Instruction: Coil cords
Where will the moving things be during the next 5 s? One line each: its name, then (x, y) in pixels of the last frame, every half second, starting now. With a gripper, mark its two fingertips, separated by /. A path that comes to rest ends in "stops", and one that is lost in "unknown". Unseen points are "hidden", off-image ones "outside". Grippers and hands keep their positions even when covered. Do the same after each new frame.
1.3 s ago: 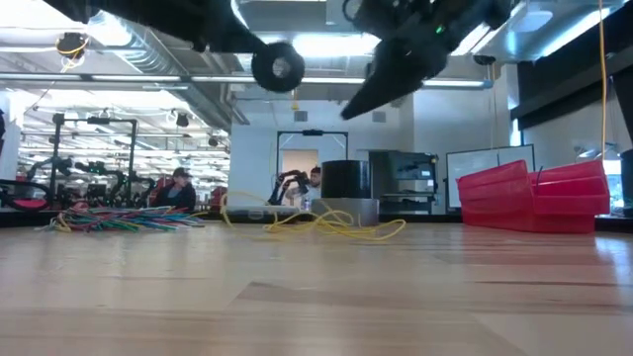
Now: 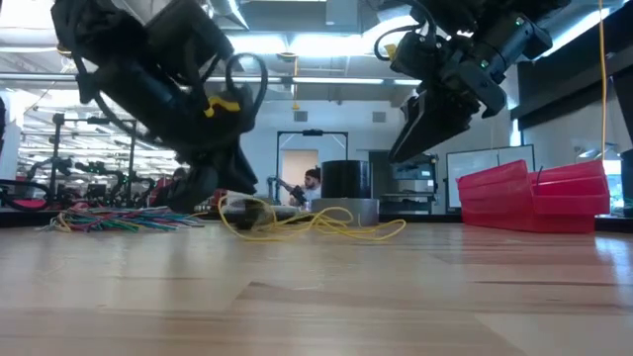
robot's left gripper: (253, 187)/(251, 194) (251, 132)/(248, 139) (216, 46)/(211, 42) (191, 63)/(188, 61) (173, 34)/(169, 30) (160, 65)/(156, 62) (151, 77)/(147, 74) (152, 75)/(147, 71) (152, 70)/(148, 67) (159, 75)/(155, 73) (159, 75)/(155, 73)
robot's right gripper: (396, 158)/(390, 159) (398, 141)/(391, 144) (427, 54)/(422, 62) (466, 53)/(462, 64) (477, 59)/(474, 70) (481, 70)/(476, 80) (483, 71)/(479, 81) (495, 70)/(490, 80) (506, 77)/(495, 86) stops

